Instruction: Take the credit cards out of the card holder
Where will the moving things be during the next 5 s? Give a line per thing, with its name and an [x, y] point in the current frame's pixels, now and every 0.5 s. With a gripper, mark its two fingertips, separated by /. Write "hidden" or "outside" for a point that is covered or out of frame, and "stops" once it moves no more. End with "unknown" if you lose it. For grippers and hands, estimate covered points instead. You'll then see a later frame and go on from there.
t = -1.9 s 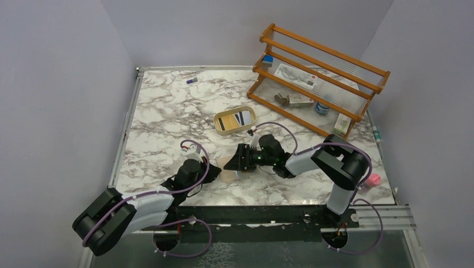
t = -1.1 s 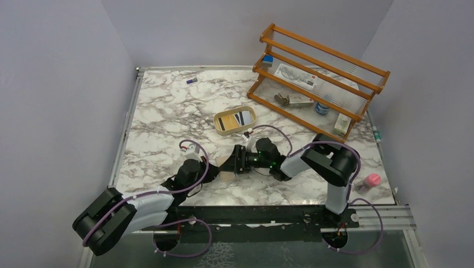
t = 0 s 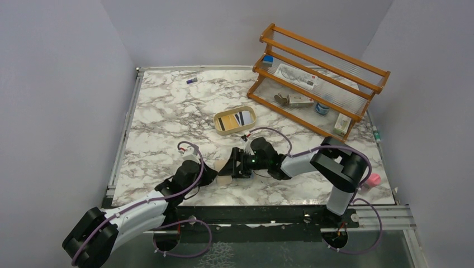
robot's right gripper: [219, 174]/[228, 176] [224, 175]/[228, 176] [225, 170]/[230, 171] [224, 168]/[229, 170] [230, 161]/[236, 163] [226, 165]/[232, 167] [228, 170]/[231, 171] stops

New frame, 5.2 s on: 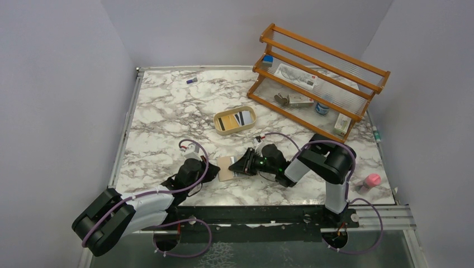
silver credit card: hidden hidden hidden hidden [237, 165] [239, 164] [242, 161] [246, 147] [247, 122] [244, 108] [242, 114]
robot's right gripper: [229, 168]/[231, 168] [230, 166]/[231, 167] [231, 166]/[232, 166] [231, 166]/[231, 166] [234, 165]/[234, 165] [241, 163]/[241, 163] [249, 161]/[249, 161] [253, 147]/[253, 147] [253, 119]/[253, 119] [248, 107]/[248, 107] [247, 112]/[247, 112]

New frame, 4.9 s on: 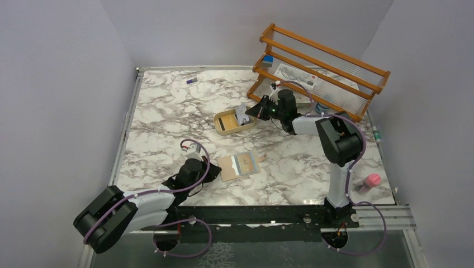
robot's right gripper: [246, 112]/[246, 112] [248, 111]/[248, 111] [249, 113]/[251, 113] [258, 84]/[263, 84] [257, 147]/[264, 145] [253, 159]/[260, 157] [248, 162]/[256, 161] [247, 162]/[255, 161] [254, 157]/[265, 156] [256, 158]/[268, 158] [257, 154]/[269, 155]

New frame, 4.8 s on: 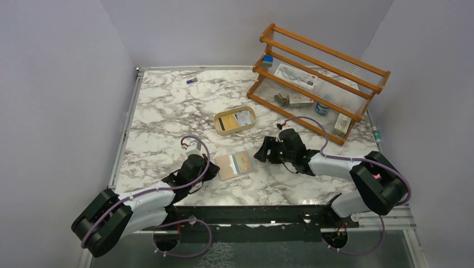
tan card holder with blue sleeves: [236, 165] [236, 165] [236, 165] [236, 164] [235, 160] [244, 153] [245, 153] [247, 161] stops
robot's left gripper: [219, 168]/[219, 168] [218, 168]/[218, 168] [218, 168]/[218, 168] [218, 168]/[218, 168] [218, 169]/[218, 169] [220, 167]/[220, 167] [221, 165]/[221, 165] [226, 160]/[226, 160] [231, 161]/[231, 161] [230, 159]/[233, 159] [224, 154]/[230, 153]
robot's right gripper: [256, 155]/[268, 156] [259, 153]/[271, 155] [255, 155]/[264, 156] [257, 156]/[259, 156] [258, 148]/[258, 148] [256, 140]/[256, 140] [257, 141]/[257, 141] [269, 162]/[269, 162] stops

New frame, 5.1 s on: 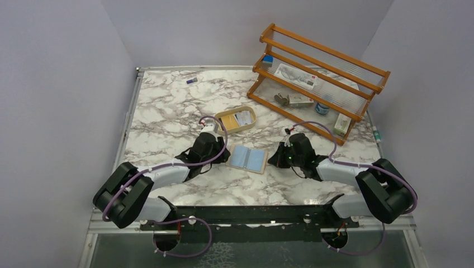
robot's left gripper: [223, 153]/[230, 153] [236, 156]/[242, 156] [236, 161]/[240, 161] [237, 164]/[239, 163] [237, 163]/[238, 163] stops
robot's right gripper: [270, 160]/[270, 160] [270, 161]/[270, 161] [269, 160]/[269, 160] [268, 160]/[268, 160] [268, 159]/[268, 159] [259, 147]/[273, 145] [244, 158]/[256, 154] [235, 152]/[247, 148] [235, 157]/[246, 153] stops

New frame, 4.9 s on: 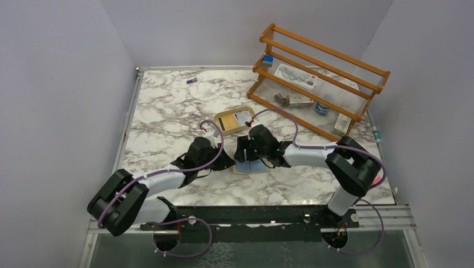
robot's right gripper: [235, 156]/[247, 152] [237, 156]/[249, 153] [249, 156]/[263, 151] [264, 146]/[281, 142] [238, 153]/[253, 147] [231, 161]/[245, 155] [240, 159]/[255, 153] [222, 149]/[238, 145] [231, 158]/[247, 154] stops

